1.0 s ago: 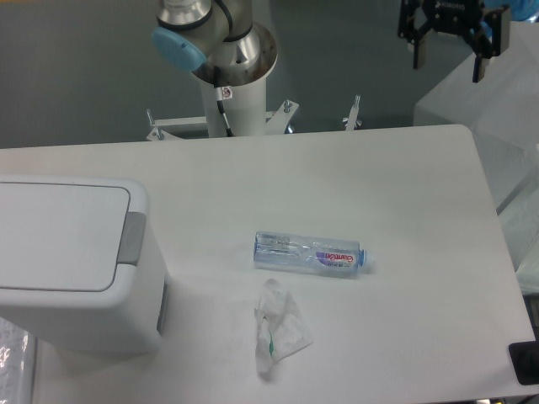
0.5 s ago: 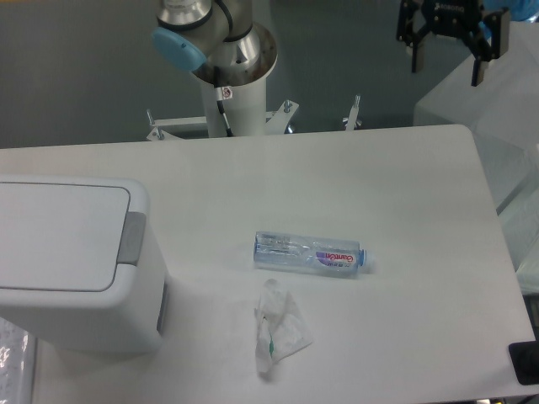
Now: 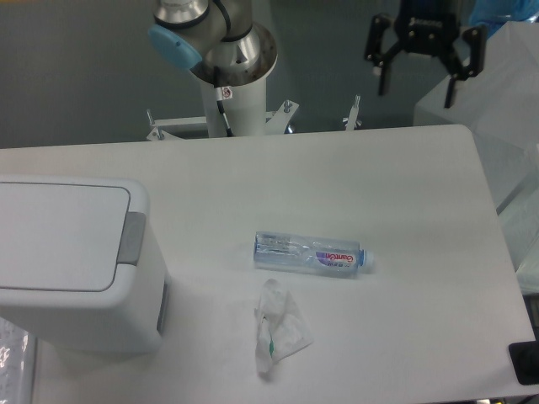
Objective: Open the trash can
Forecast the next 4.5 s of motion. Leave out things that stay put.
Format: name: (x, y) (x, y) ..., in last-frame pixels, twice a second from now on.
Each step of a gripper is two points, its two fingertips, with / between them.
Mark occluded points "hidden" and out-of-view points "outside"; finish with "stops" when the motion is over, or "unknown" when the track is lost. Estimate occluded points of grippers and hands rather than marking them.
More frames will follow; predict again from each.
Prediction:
gripper: (437, 129)/(377, 115) (371, 161)/(305, 150) (262, 227)/(196, 217) (210, 251)/(146, 238) (194, 264)/(130, 252) (187, 269)/(124, 257) (187, 272)/(125, 260) (189, 275)/(127, 263) (195, 277)/(130, 265) (354, 241)/(292, 246)

